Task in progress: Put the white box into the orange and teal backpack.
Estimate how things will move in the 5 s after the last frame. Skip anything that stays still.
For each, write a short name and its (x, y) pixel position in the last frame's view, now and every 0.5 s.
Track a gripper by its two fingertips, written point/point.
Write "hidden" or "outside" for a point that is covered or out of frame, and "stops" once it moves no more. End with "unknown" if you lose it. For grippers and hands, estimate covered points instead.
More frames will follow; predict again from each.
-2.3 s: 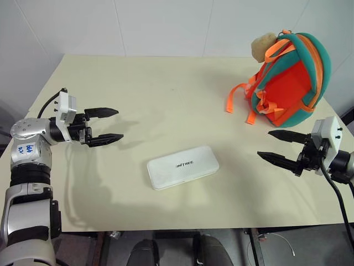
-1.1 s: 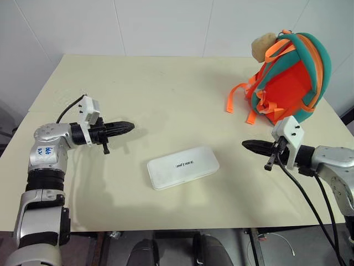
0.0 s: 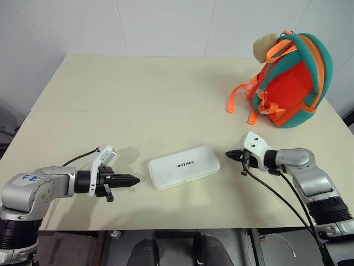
white box: (184, 168) (183, 166) (182, 164) (180, 162) stops
left gripper: (139, 180)/(139, 181) (144, 176)/(144, 178) (147, 170)/(147, 172) (145, 164)/(145, 166) (143, 163)/(143, 165) (143, 163)/(143, 165) (134, 161)/(134, 162) (123, 143)/(130, 148) (122, 130)/(132, 137) (124, 130)/(134, 136) (126, 138)/(134, 141)
right gripper: (225, 155)/(226, 153) (220, 158)/(221, 156) (216, 160)/(217, 159) (214, 162)/(214, 161) (212, 165)/(213, 164) (215, 166)/(215, 165) (225, 161)/(225, 159) (229, 155)/(236, 143) (227, 154)/(239, 136) (221, 158)/(234, 142) (214, 161)/(226, 148)

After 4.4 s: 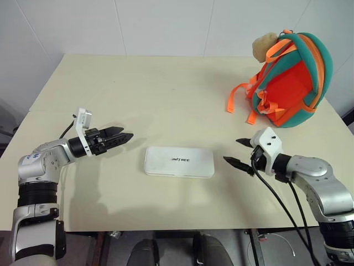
left gripper: (124, 129)/(134, 135) (125, 136)/(134, 140) (127, 144)/(135, 146) (131, 151)/(136, 150) (139, 156)/(141, 151) (144, 158)/(148, 153) (149, 158)/(153, 153) (152, 158)/(158, 152) (154, 158)/(161, 152) (156, 158)/(162, 154) (157, 152)/(161, 150)
right gripper: (223, 157)/(236, 140) (215, 160)/(228, 147) (208, 163)/(219, 154) (203, 166)/(214, 159) (205, 166)/(217, 160) (207, 167)/(218, 160) (204, 168)/(217, 161) (200, 170)/(213, 163) (199, 173)/(211, 165) (199, 175)/(212, 166) (201, 174)/(212, 165)

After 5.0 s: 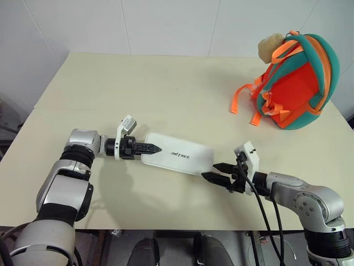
white box: (177, 155) (169, 142) (162, 129) (161, 125) (161, 128) (159, 130) (157, 130) (156, 129) (156, 129) (154, 127) (150, 126)
orange and teal backpack: (291, 81) (291, 81) (291, 81) (291, 81) (291, 81) (291, 81) (286, 79) (279, 77) (266, 84) (259, 100) (260, 112)
left gripper: (157, 152)/(161, 150) (148, 142)/(152, 139) (140, 131)/(143, 127) (138, 127)/(141, 124) (138, 130)/(141, 126) (136, 131)/(139, 128) (134, 131)/(137, 128) (133, 130)/(136, 127) (133, 130)/(136, 127) (131, 129)/(135, 125) (128, 128)/(132, 124)
right gripper: (201, 174)/(212, 165) (233, 144)/(252, 137) (265, 114)/(291, 109) (303, 99)/(331, 98) (305, 96)/(332, 94) (297, 93)/(324, 90) (293, 93)/(312, 90) (290, 93)/(299, 90) (278, 100)/(283, 97) (270, 118)/(275, 115) (271, 134)/(275, 130)

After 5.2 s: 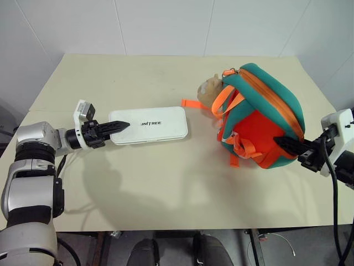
white box: (148, 126) (149, 124) (151, 123) (153, 123) (161, 122) (166, 122) (167, 122) (167, 121) (169, 122) (169, 122) (164, 122)
orange and teal backpack: (262, 116) (270, 112) (275, 116) (279, 119) (286, 124) (294, 128) (297, 128) (297, 127) (297, 127) (294, 126) (293, 125)
left gripper: (127, 127)/(130, 124) (128, 125)/(131, 122) (130, 125)/(133, 121) (131, 124)/(135, 121) (140, 124)/(143, 120) (145, 124)/(148, 121) (145, 124)/(149, 120) (145, 124)/(149, 120) (147, 124)/(151, 121) (148, 125)/(151, 121) (143, 124)/(146, 121)
right gripper: (273, 139)/(277, 135) (284, 134)/(288, 131) (285, 145)/(296, 138) (286, 157)/(304, 144) (294, 177)/(313, 161) (298, 198)/(314, 178) (297, 195)/(312, 175) (306, 178)/(326, 160) (315, 201)/(331, 180) (279, 202)/(289, 178) (227, 156)/(247, 144)

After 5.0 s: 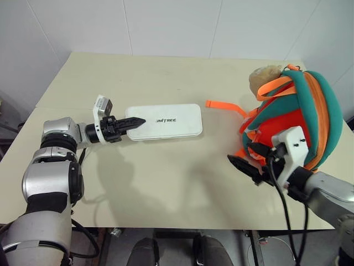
white box: (164, 122) (159, 122) (159, 124) (160, 124) (158, 124) (155, 124) (152, 125) (146, 121) (139, 117) (136, 110) (135, 106)
orange and teal backpack: (293, 125) (294, 125) (291, 123) (289, 120) (283, 112) (276, 111) (269, 109) (262, 113) (255, 120) (246, 136) (243, 139)
left gripper: (143, 124)/(146, 121) (138, 124)/(141, 120) (138, 126)/(141, 122) (138, 125)/(141, 122) (137, 126)/(140, 123) (133, 126)/(137, 123) (130, 127)/(133, 123) (125, 123)/(128, 120) (119, 119)/(122, 116) (114, 112)/(118, 109) (113, 108)/(116, 105)
right gripper: (227, 156)/(247, 144) (237, 131)/(261, 125) (236, 128)/(260, 124) (239, 111)/(262, 109) (237, 96)/(259, 93) (228, 99)/(248, 94) (218, 101)/(237, 95) (214, 117)/(226, 111) (215, 140)/(221, 135) (231, 174)/(231, 168) (240, 185)/(238, 178)

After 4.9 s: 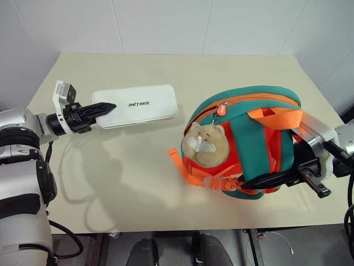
white box: (136, 106) (135, 103) (139, 104) (154, 111) (171, 117) hidden hidden hidden hidden hidden hidden
orange and teal backpack: (243, 140) (242, 136) (241, 133) (242, 131) (243, 131) (244, 131) (245, 130) (245, 130) (240, 129) (237, 129) (236, 130)
left gripper: (113, 109)/(117, 105) (111, 106)/(114, 106) (114, 106)/(117, 109) (128, 111)/(132, 115) (151, 113)/(154, 119) (179, 116)/(180, 122) (203, 119)/(203, 126) (214, 123)/(213, 130) (217, 115)/(211, 129) (206, 105)/(199, 127) (177, 94)/(175, 119)
right gripper: (241, 186)/(240, 180) (235, 178)/(234, 172) (230, 172)/(229, 166) (227, 169)/(227, 163) (226, 168)/(226, 162) (223, 167)/(222, 161) (220, 165)/(219, 160) stops

